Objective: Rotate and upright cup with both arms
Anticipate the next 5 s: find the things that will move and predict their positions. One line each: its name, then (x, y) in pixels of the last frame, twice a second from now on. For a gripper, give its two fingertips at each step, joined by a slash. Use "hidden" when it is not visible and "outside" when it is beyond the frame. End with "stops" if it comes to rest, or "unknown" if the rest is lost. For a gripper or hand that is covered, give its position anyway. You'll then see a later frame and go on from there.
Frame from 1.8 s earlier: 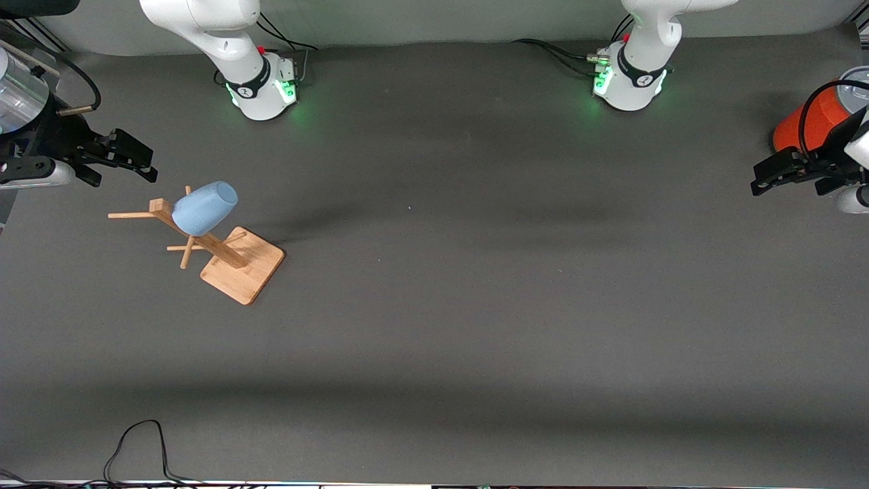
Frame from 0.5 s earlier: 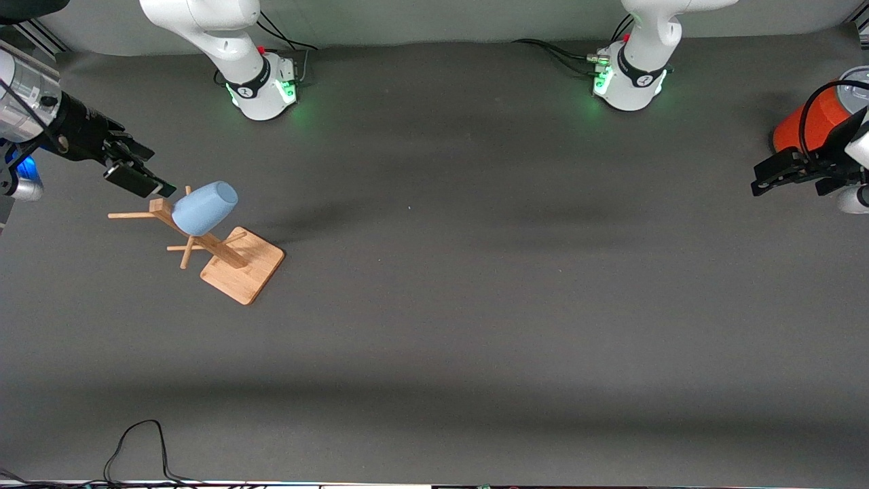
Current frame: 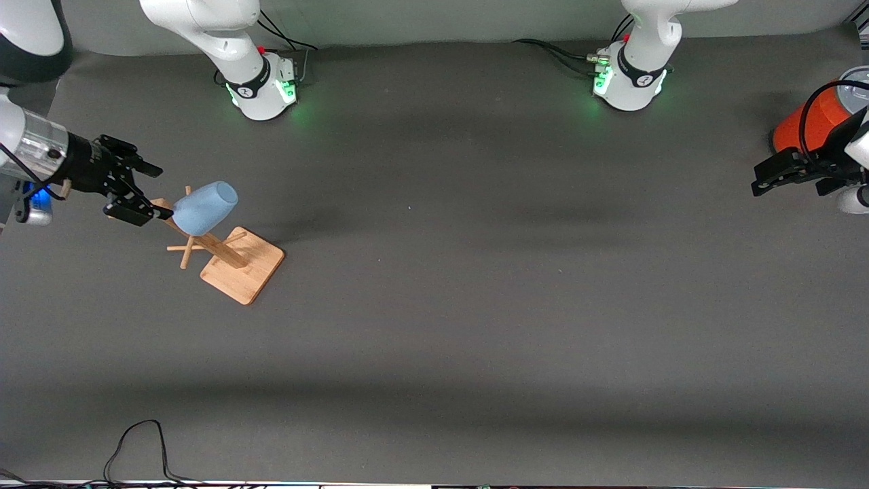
light blue cup: (205, 208) (205, 208) (205, 208) (205, 207) (205, 207) (258, 195) (329, 190) (411, 195) (433, 200) (451, 207) (455, 213)
robot's left gripper: (756, 191)/(817, 190) (762, 193)/(824, 192) (763, 193)/(825, 192) (754, 193)/(814, 187) (748, 183)/(807, 182) (743, 183)/(802, 182) stops
robot's right gripper: (159, 174)/(169, 213) (185, 185)/(192, 224) (203, 189)/(211, 227) (208, 194)/(214, 224) (206, 194)/(212, 225) (243, 185)/(247, 218) (331, 169)/(336, 203) (415, 181)/(421, 212) (440, 192)/(444, 220) (445, 194)/(447, 221) (446, 196)/(449, 229)

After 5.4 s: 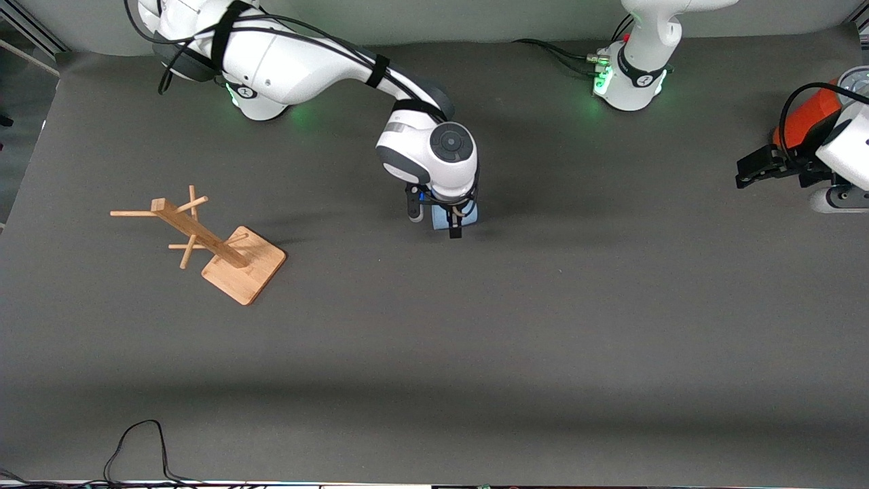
light blue cup: (455, 213) (454, 206) (454, 198) stops
robot's left gripper: (740, 183)/(799, 182) (714, 181)/(773, 181) (657, 175)/(714, 175) (578, 170)/(631, 164) (480, 162)/(527, 148) (428, 154)/(463, 138) (418, 167)/(449, 151) (426, 182)/(454, 168) (439, 197)/(465, 181) (440, 198)/(464, 184) (442, 198)/(453, 191)
robot's right gripper: (451, 195)/(454, 229) (428, 191)/(439, 229) (335, 214)/(357, 253) (206, 201)/(242, 228) (105, 180)/(151, 189) (85, 182)/(135, 186) (83, 191)/(131, 197) (87, 193)/(135, 197) (88, 193)/(137, 197) (100, 194)/(151, 195) (103, 195)/(152, 197)

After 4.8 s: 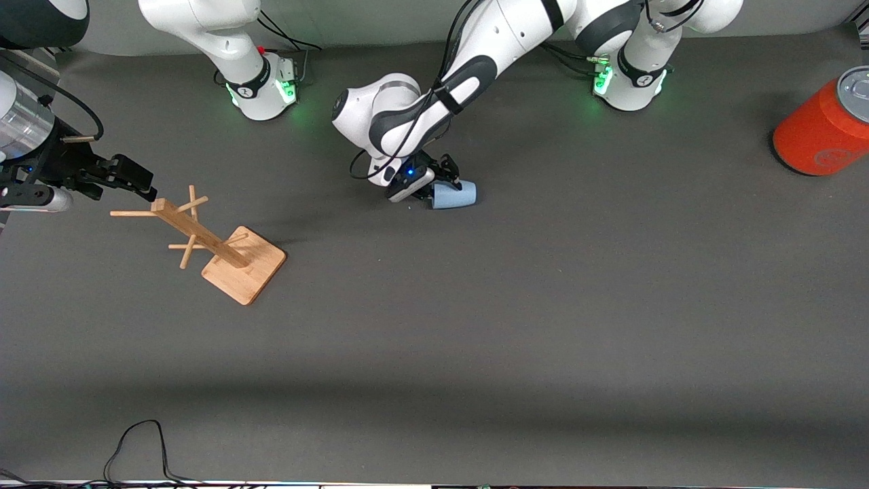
light blue cup: (455, 194) (453, 194) (445, 192) (437, 190) (447, 189) (479, 190) (509, 191) (508, 201) (502, 214) (504, 226) (504, 229)
robot's left gripper: (441, 198)/(460, 187) (448, 195)/(454, 191) (450, 192)/(454, 189) (446, 188)/(448, 187) (461, 169)/(463, 168) (508, 159)/(511, 159) (524, 192)/(527, 192) (522, 202)/(524, 202) (514, 214)/(517, 214) (517, 227)/(519, 227) (517, 231)/(520, 231)
robot's right gripper: (102, 195)/(152, 197) (107, 196)/(157, 197) (107, 197)/(158, 198) (106, 197)/(158, 197) (107, 187)/(160, 186) (116, 196)/(170, 194) (138, 200)/(192, 196) (145, 201)/(198, 196) (162, 211)/(215, 203) stops

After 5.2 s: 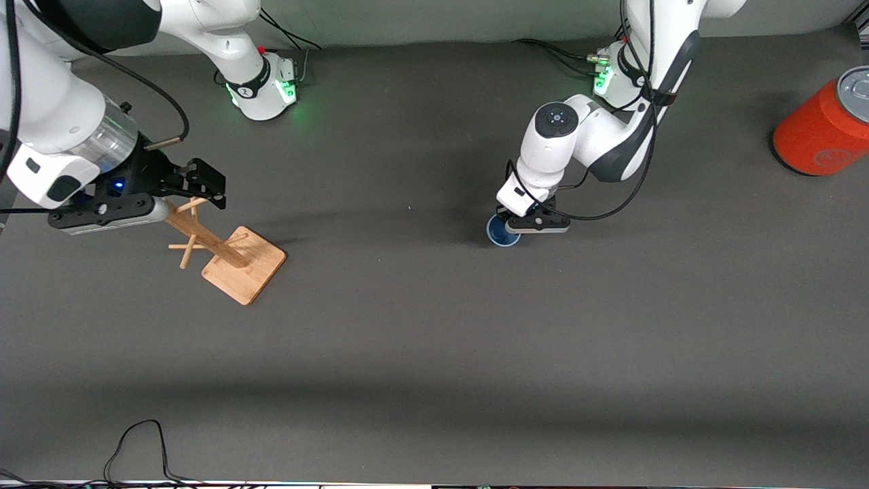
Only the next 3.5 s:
robot's left gripper: (516, 231)/(518, 231) (499, 223)/(516, 223) (493, 219)/(519, 219) (498, 202)/(530, 200) (535, 184)/(578, 180) (674, 178)/(725, 174) (729, 175)/(784, 172) (731, 188)/(786, 186)
robot's right gripper: (169, 213)/(222, 204) (178, 212)/(231, 202) (180, 212)/(233, 202) (170, 215)/(224, 206) (157, 220)/(209, 213) (147, 223)/(198, 217) stops

